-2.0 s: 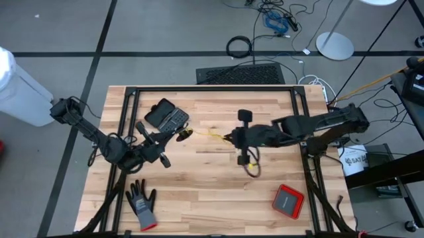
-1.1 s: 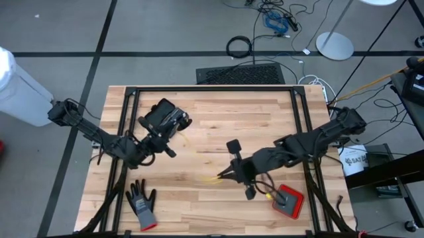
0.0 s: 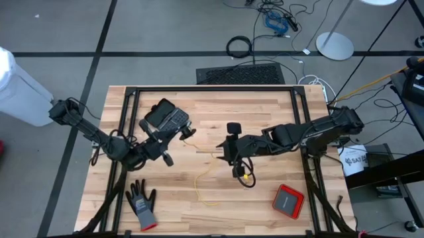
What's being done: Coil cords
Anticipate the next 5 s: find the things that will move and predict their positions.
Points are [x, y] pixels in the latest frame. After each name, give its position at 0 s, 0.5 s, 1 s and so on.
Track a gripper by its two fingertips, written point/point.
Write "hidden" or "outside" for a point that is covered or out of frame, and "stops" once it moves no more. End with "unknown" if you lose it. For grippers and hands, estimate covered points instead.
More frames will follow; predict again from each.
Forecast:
black spool: [186, 130] [186, 130] [189, 136] [189, 143] [188, 150] [187, 150] [185, 145] stops
yellow cord: [207, 168] [207, 168] [207, 169] [207, 170] [207, 172] [210, 166] [219, 153] [227, 146] stops
robot's left gripper: [179, 130]/[179, 130] [179, 130]/[179, 130] [182, 135]/[182, 135] [184, 143]/[184, 143] [182, 153]/[182, 153] [182, 151]/[182, 151] [180, 145]/[180, 145] stops
robot's right gripper: [217, 157]/[216, 149] [216, 156]/[215, 148] [213, 158]/[211, 150] [209, 164]/[206, 154] [208, 155]/[208, 155] [214, 146]/[214, 146] [228, 133]/[228, 133] [242, 134]/[242, 134] [241, 135]/[241, 135] [240, 134]/[240, 134] [238, 132]/[238, 132]

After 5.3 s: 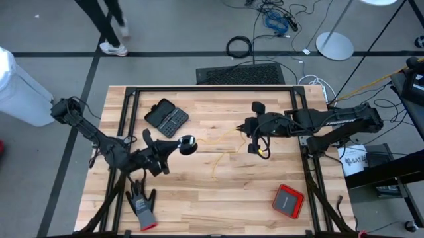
black spool: [187, 145] [192, 141] [192, 139] [195, 135] [202, 131] [209, 128] [210, 129] [211, 130] [213, 132] [214, 136] [214, 138]
yellow cord: [227, 145] [223, 142] [218, 143] [216, 144] [216, 144] [215, 145] [216, 145] [219, 145] [221, 145] [223, 143] [226, 141]
robot's left gripper: [181, 143]/[182, 143] [185, 139]/[185, 139] [185, 136]/[185, 137] [189, 133]/[189, 134] [201, 130]/[201, 130] [202, 128]/[202, 128] [203, 128]/[203, 128] [204, 129]/[204, 129] [206, 132]/[206, 132] [207, 134]/[207, 134] [208, 137]/[208, 137]
robot's right gripper: [236, 128]/[236, 128] [231, 125]/[231, 125] [225, 126]/[225, 126] [215, 129]/[215, 129] [212, 134]/[212, 134] [211, 137]/[211, 137] [215, 136]/[215, 136] [221, 134]/[221, 134] [223, 131]/[223, 131] [226, 127]/[226, 127] [232, 122]/[232, 122]

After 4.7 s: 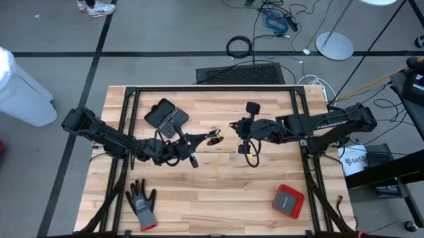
black spool: [215, 137] [213, 139] [207, 138] [202, 138] [201, 136] [200, 135] [200, 133] [199, 131] stops
robot's left gripper: [207, 135]/[207, 136] [206, 138]/[206, 138] [199, 136]/[199, 136] [195, 136]/[195, 136] [194, 136]/[194, 136] [194, 133]/[194, 133] [194, 133]/[194, 133] [193, 130]/[193, 130] stops
robot's right gripper: [230, 124]/[230, 124] [232, 121]/[232, 121] [229, 124]/[229, 124] [222, 131]/[222, 131] [222, 133]/[222, 130] [226, 138]/[227, 128] [230, 136]/[232, 126] [230, 139]/[230, 129] [234, 138]/[234, 128] [239, 145]/[239, 136] [235, 143]/[234, 135]

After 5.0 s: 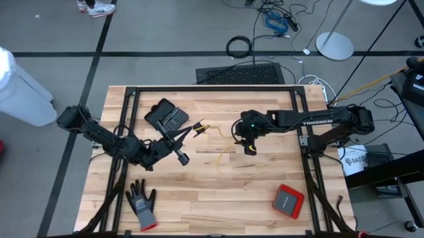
black spool: [199, 128] [198, 127] [198, 126] [194, 124] [199, 121] [203, 118] [206, 118] stops
yellow cord: [221, 140] [219, 138] [216, 137] [215, 137] [213, 134] [212, 129] [208, 129] [206, 131] [208, 134] [213, 137] [219, 139]
robot's left gripper: [192, 128]/[192, 128] [192, 128]/[192, 128] [191, 127]/[192, 127] [188, 124]/[188, 124] [190, 121]/[190, 121] [197, 118]/[197, 118] stops
robot's right gripper: [235, 143]/[234, 135] [234, 139]/[234, 138] [228, 138]/[228, 138] [225, 142]/[225, 142] [216, 139]/[216, 139] [213, 140]/[213, 140] [205, 141]/[205, 141] [199, 144]/[199, 144] [205, 145]/[206, 142] [214, 150]/[212, 141] [223, 147]/[218, 141]

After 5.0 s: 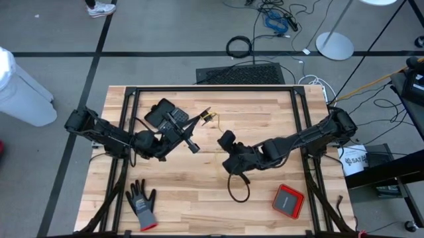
robot's right gripper: [223, 147]/[218, 141] [219, 141]/[212, 139] [219, 140]/[216, 137] [222, 141]/[223, 133] [223, 141]/[225, 136] [224, 137]/[227, 132] [221, 138]/[223, 134] stops

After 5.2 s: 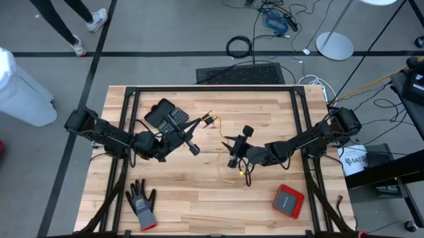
black spool: [208, 120] [208, 120] [208, 120] [209, 121] [211, 123] [212, 125] [213, 126] stops
robot's left gripper: [201, 119]/[201, 119] [201, 119]/[201, 119] [201, 119]/[201, 120] [204, 123]/[204, 123] [204, 123]/[204, 123] [205, 123]/[205, 123] [206, 125]/[206, 126] stops

